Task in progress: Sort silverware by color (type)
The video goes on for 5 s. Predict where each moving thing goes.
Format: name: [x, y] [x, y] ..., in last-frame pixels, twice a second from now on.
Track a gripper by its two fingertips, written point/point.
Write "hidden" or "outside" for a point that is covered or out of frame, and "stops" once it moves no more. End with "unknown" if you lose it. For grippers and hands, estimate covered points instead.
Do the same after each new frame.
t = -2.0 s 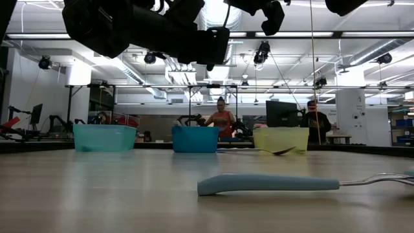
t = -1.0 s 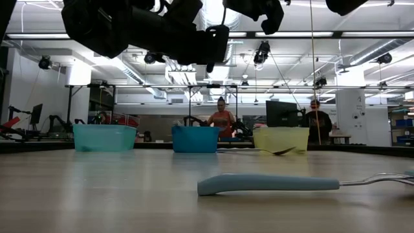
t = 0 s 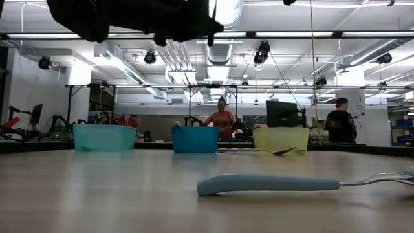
grey-handled utensil: hidden hidden hidden hidden hidden [238, 9] [235, 45] [254, 88] [269, 116] [277, 132] [279, 142]
robot's left gripper: [217, 30]/[220, 29] outside outside outside [226, 11]/outside [196, 27]/[197, 22] [171, 25]/[172, 20] [163, 29]/[167, 26] stops
robot's right gripper: outside outside outside outside outside outside [227, 42]/[227, 42] [247, 89]/[248, 89] [266, 119]/[266, 119] [272, 129]/[272, 129] [275, 135]/[275, 135]

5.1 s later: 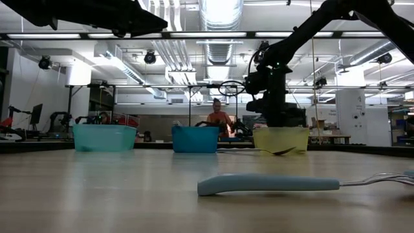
robot's left gripper: [162, 28]/[167, 25] [162, 28]/[167, 25] [162, 28]/[167, 25] [162, 34]/[166, 27] [163, 38]/[161, 19] [188, 25]/outside [207, 26]/outside [257, 35]/outside [304, 126]/[346, 130] [283, 163]/[311, 192] [287, 186]/[296, 195]
robot's right gripper: [275, 137]/[275, 137] [271, 135]/[276, 136] [262, 103]/[268, 105] [257, 64]/[260, 69] [283, 55]/[281, 63] [321, 45]/[313, 56] outside outside outside stops

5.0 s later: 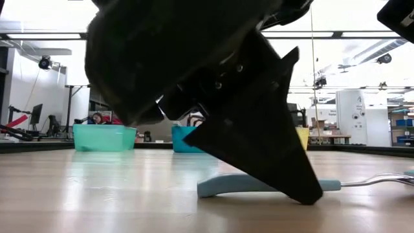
spoon with light blue handle: [312, 184] [292, 179] [257, 172] [256, 172] [256, 172] [256, 172] [256, 171] [248, 161] [230, 140] [182, 91] [148, 87]
robot's left gripper: [287, 184]/[298, 196] [268, 168]/[269, 169] [255, 60]/[255, 60] [250, 44]/[250, 44] [253, 104]/[257, 103] [257, 130]/[268, 129] [263, 171]/[275, 177] [252, 184]/[253, 184] [239, 148]/[240, 149] [200, 91]/[201, 91] [138, 80]/[139, 80]
robot's right gripper: outside outside [400, 1]/[381, 15] [375, 2]/[361, 13] [375, 11]/[361, 21] [365, 15]/[354, 23] [363, 17]/[352, 24] [362, 17]/[352, 24] [361, 17]/[351, 24] [323, 31]/[319, 35] [271, 64]/[271, 64]

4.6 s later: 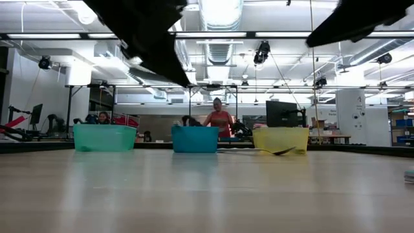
spoon with light blue handle: [171, 80] [143, 89] [115, 98] [100, 104] [102, 111] [104, 123] [105, 136] [104, 143] [103, 145] [102, 147] hidden
robot's left gripper: [188, 84]/[188, 84] [129, 83]/[130, 83] [99, 105]/[100, 105] [102, 108]/[103, 109] [111, 112]/[111, 112] [112, 123]/[113, 124] [110, 135]/[111, 135] [111, 137]/[113, 137] [112, 136]/[114, 137] [111, 136]/[115, 137] [117, 121]/[123, 123]
robot's right gripper: [312, 41]/[310, 44] [263, 68]/[263, 69] [251, 85]/[251, 85] [243, 84]/[243, 83] [243, 88]/[242, 88] stops

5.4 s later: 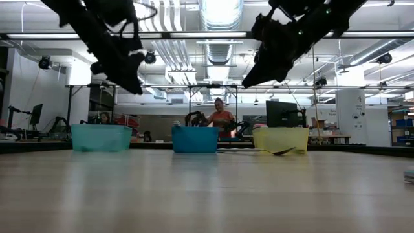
spoon with teal and white handle: [410, 176] [410, 176] [410, 176] [410, 176] [410, 176] [410, 176] [409, 176] [395, 161] [359, 103] [287, 75] [268, 75]
robot's left gripper: [135, 94]/[140, 94] [147, 72]/[148, 69] [147, 72]/[148, 69] [152, 62]/[152, 58] [154, 57]/[154, 53] [157, 54]/[158, 50] [167, 40]/[168, 35] [173, 29]/[174, 23] [175, 25]/[177, 18] [175, 28]/[176, 19] [170, 55]/[170, 47]
robot's right gripper: [243, 85]/[243, 86] [250, 52]/[250, 55] [286, 36]/[285, 40] [406, 81]/[399, 85] outside outside outside outside [395, 119]/[394, 118] [306, 88]/[305, 88] [262, 87]/[261, 87]

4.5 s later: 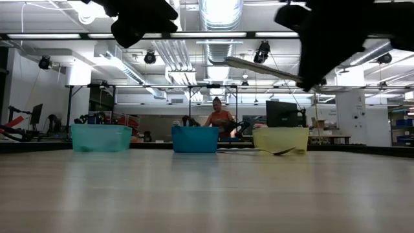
spoon with teal and white handle: [287, 75] [268, 75] [248, 75] [229, 74] [227, 72] [226, 64] [222, 60] [205, 43] [185, 15] [184, 8] [193, 15]
robot's left gripper: [175, 28]/[176, 19] [170, 55]/[170, 47] [180, 81]/[181, 67] [207, 88]/[213, 71] [213, 90]/[215, 85] [218, 79]/[219, 77] [217, 84]/[218, 82] [208, 71]/[209, 69] [190, 32]/[190, 31] [186, 8]/[186, 6] [196, 34]/[196, 32]
robot's right gripper: [306, 88]/[305, 88] [262, 87]/[261, 87] [249, 77]/[248, 77] [242, 74]/[242, 74] [239, 68]/[238, 68] [239, 71]/[232, 64] [234, 49]/[224, 37] [233, 11]/outside outside outside outside

